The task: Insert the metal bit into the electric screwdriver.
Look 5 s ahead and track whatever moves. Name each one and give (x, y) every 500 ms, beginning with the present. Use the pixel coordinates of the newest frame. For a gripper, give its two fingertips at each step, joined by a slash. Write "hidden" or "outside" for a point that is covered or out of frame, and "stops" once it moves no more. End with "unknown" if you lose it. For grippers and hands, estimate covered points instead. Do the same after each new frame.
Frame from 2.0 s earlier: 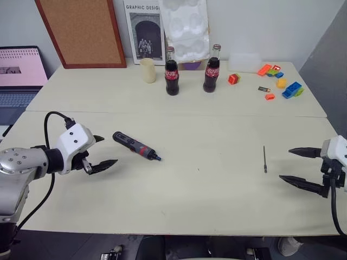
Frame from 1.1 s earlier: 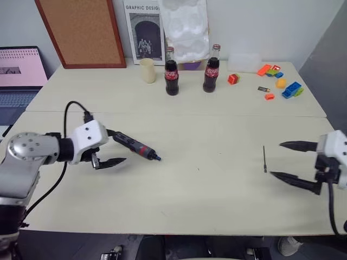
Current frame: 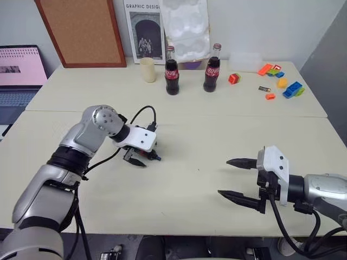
black electric screwdriver: (136, 146) (136, 146) (136, 146) (166, 139) (196, 133) (195, 133) (192, 134) (200, 113) (205, 121) (205, 123) (205, 127)
long metal bit: (265, 159) (265, 159) (265, 159) (265, 159) (265, 159) (265, 159) (265, 159) (265, 159) (267, 160) (268, 160) (261, 141)
left gripper: (157, 144)/(146, 166) (153, 147)/(149, 165) (151, 151)/(149, 160) (177, 133)/(181, 142) (204, 116)/(213, 124) (199, 114)/(209, 122) (193, 115)/(203, 122) (201, 95)/(212, 101) (207, 103)/(218, 110) (205, 107)/(217, 113) (206, 109)/(217, 117)
right gripper: (226, 162)/(217, 191) (225, 164)/(217, 192) (225, 163)/(216, 192) (238, 145)/(228, 174) (251, 127)/(239, 156) (246, 127)/(236, 157) (246, 125)/(236, 154) (280, 120)/(260, 139) (287, 153)/(264, 158) (273, 157)/(267, 159) (262, 138)/(259, 139)

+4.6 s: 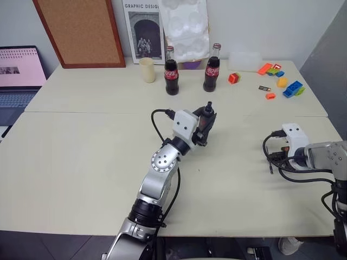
black electric screwdriver: (205, 124) (205, 128) (205, 134) (207, 145) (205, 146) stops
long metal bit: (269, 160) (259, 136) (247, 114) (229, 101) (220, 99) (214, 103) (212, 108) (214, 108) (210, 112) (213, 108) (211, 108)
left gripper: (205, 107)/(217, 113) (206, 110)/(217, 118) (208, 115)/(218, 125) (212, 127)/(221, 139) (209, 129)/(217, 142) (207, 128)/(215, 141) stops
right gripper: (271, 157)/(267, 159) (259, 133)/(257, 135) (246, 110)/(245, 112) (228, 96)/(226, 99) (219, 95)/(217, 98) (214, 99)/(212, 103) (211, 105)/(209, 108) (213, 104)/(211, 108) (209, 109)/(207, 112) (212, 105)/(210, 108) (210, 106)/(208, 109)

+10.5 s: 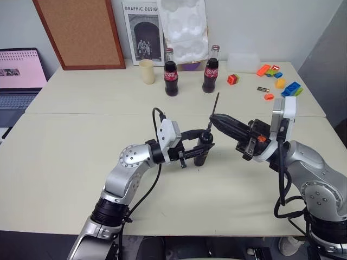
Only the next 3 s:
black electric screwdriver: (203, 147) (203, 147) (204, 147) (182, 124) (182, 125) (186, 131) (188, 135)
long metal bit: (213, 112) (213, 117) (214, 117) (208, 106) (213, 120) (217, 136) (221, 146)
left gripper: (206, 131)/(215, 144) (206, 131)/(215, 144) (207, 131)/(215, 144) (193, 112)/(199, 126) (195, 117)/(197, 133) (200, 126)/(199, 145) (201, 129)/(200, 151)
right gripper: (211, 114)/(209, 118) (211, 122)/(207, 129) (227, 110)/(214, 129) (254, 106)/(237, 125) (259, 114)/(243, 139) (258, 128)/(245, 154) (258, 135)/(247, 163)

